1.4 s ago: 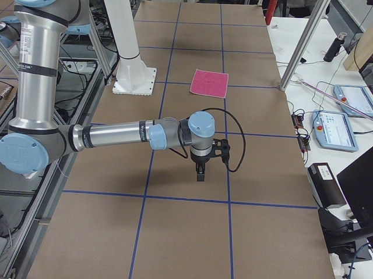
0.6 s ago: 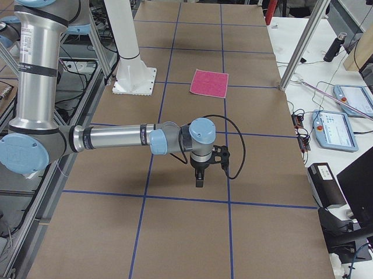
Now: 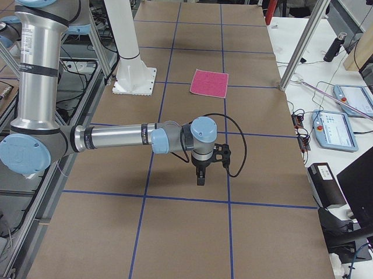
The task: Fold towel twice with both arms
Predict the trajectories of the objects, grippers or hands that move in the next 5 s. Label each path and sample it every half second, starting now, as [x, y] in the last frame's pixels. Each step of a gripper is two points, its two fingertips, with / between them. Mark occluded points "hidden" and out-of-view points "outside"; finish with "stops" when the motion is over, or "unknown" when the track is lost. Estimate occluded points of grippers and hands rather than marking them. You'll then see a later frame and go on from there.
robot's left gripper: outside/[207, 1] outside/[207, 1] outside/[208, 1] outside/[210, 3] [210, 4]/[210, 8] [210, 6]/[210, 10] stops
robot's right gripper: [200, 163]/[201, 182] [201, 162]/[202, 181] [202, 154]/[205, 172] [203, 136]/[204, 152] [204, 111]/[201, 125] [200, 88]/[192, 99] [196, 79]/[188, 87] [196, 85]/[188, 91] [195, 88]/[188, 93] [194, 89]/[188, 93] [192, 90]/[190, 92]

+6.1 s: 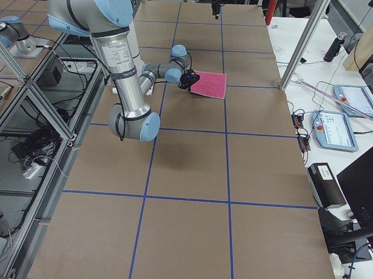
robot's left gripper: [211, 21]/[214, 25] [200, 43]/[206, 47] [191, 58]/[196, 62] [189, 66]/[194, 70] [190, 69]/[194, 72] [191, 71]/[193, 73] [190, 71]/[192, 74] [189, 73]/[191, 74] [189, 73]/[190, 74] [189, 73]/[189, 73] [188, 71]/[188, 71]

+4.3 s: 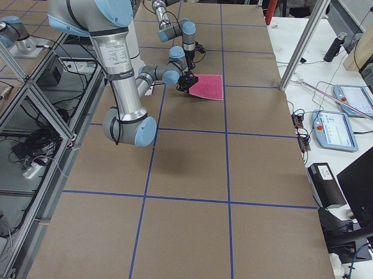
robot's left gripper: [189, 74]/[189, 74] [189, 72]/[189, 72] [186, 69]/[186, 69] [185, 67]/[185, 67] [191, 66]/[191, 66] [200, 69]/[200, 69] [204, 71]/[204, 71] [208, 70]/[208, 70] stops
robot's right gripper: [188, 93]/[188, 93] [187, 91]/[187, 91] [183, 88]/[183, 88] [181, 85]/[181, 85] [184, 87]/[184, 87] [193, 89]/[193, 89] [200, 91]/[200, 91] [204, 92]/[204, 92] stops

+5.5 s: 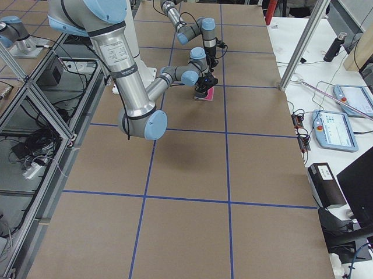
robot's left gripper: [212, 72]/[212, 72] [213, 71]/[213, 71] [213, 70]/[216, 71] [215, 66]/[220, 68] [215, 65]/[221, 67] [215, 65]/[221, 66] [215, 65]/[221, 67] [215, 65]/[221, 67] [215, 65]/[221, 67] [215, 64]/[221, 66] [213, 63]/[218, 65]
robot's right gripper: [206, 94]/[206, 94] [208, 94]/[208, 94] [213, 91]/[207, 95] [212, 86]/[201, 93] [205, 88]/[193, 94] [202, 91]/[191, 96] [200, 94]/[193, 97] [199, 94]/[194, 97] [197, 95]/[197, 95] [196, 93]/[196, 93] [187, 89]/[186, 89]

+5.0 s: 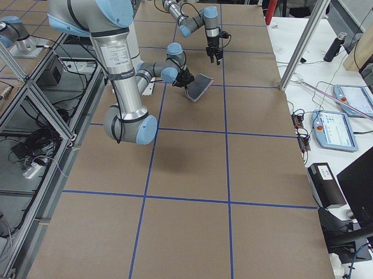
pink and grey towel: [199, 88] [195, 87] [190, 87] [187, 87] stops
robot's left gripper: [213, 63]/[218, 65] [209, 64]/[215, 65] [206, 65]/[211, 67] [204, 62]/[209, 63] [201, 54]/[206, 55] [199, 61]/[204, 63] [195, 67]/[199, 70] [195, 70]/[198, 73] [196, 72]/[200, 75] stops
robot's right gripper: [187, 89]/[187, 89] [176, 83]/[175, 83] [181, 80]/[172, 84] [191, 79]/[179, 85] [196, 80]/[184, 86] [206, 87]/[195, 94] [210, 90]/[198, 97] [211, 92]/[200, 100] stops

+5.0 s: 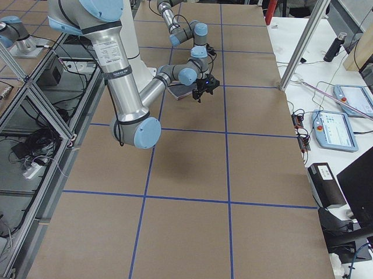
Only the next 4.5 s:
robot's left gripper: [197, 74]/[200, 77] [197, 74]/[200, 77] [197, 74]/[200, 77] [197, 75]/[199, 77] [197, 74]/[199, 77] [196, 75]/[199, 77] [196, 75]/[198, 77] [196, 76]/[196, 76] [201, 76]/[201, 76] [213, 79]/[213, 79]

